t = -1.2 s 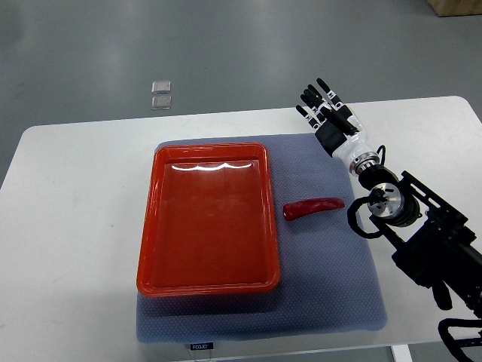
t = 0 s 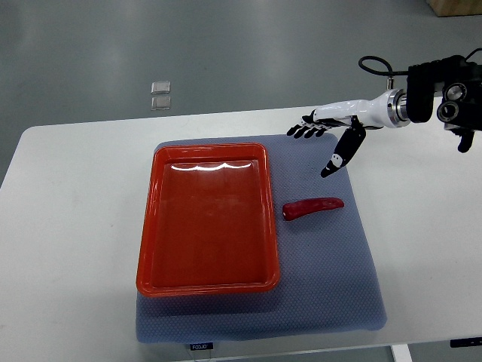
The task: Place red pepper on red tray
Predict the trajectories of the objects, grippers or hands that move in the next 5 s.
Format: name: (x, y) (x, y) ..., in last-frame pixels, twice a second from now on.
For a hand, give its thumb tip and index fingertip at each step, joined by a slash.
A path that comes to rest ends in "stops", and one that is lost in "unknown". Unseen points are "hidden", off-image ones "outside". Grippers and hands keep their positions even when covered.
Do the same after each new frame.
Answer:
red pepper: (313, 207) (313, 207) (313, 207) (313, 207) (316, 208) (320, 181) (258, 156) (208, 184) (220, 195) stops
five-fingered robot hand: (323, 175)/(288, 134) (312, 198)/(276, 158) (306, 221)/(275, 180) (307, 225)/(279, 190) (307, 219)/(291, 203) (310, 191)/(296, 175) (247, 167)/(232, 149) (198, 195)/(183, 177) (212, 206)/(197, 188) (196, 193)/(181, 157) (235, 116)/(241, 87)

